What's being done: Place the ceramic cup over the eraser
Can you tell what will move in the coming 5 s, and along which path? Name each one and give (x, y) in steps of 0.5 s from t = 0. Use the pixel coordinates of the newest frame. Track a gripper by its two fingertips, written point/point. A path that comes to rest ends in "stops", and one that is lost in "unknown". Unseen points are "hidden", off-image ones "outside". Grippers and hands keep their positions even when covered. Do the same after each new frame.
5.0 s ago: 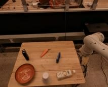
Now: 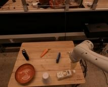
robot's right gripper: (71, 67)/(67, 54) (69, 67)/(65, 54) (67, 67)/(63, 55) (64, 68)/(60, 55) (62, 69)/(57, 56) (60, 69)/(55, 57) (58, 70)/(54, 57) (56, 71)/(52, 58) (55, 72)/(50, 60) (53, 74)/(48, 61) (53, 75)/(48, 62)

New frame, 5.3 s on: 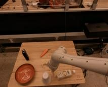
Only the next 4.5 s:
robot's right gripper: (52, 76)/(43, 66) (50, 79)/(36, 75) (50, 80)/(37, 76) (51, 79)/(38, 76) (51, 79)/(38, 75) (51, 78)/(38, 74) (51, 77)/(38, 74) (51, 77)/(38, 73) (50, 77)/(38, 74) (48, 78)/(39, 75)

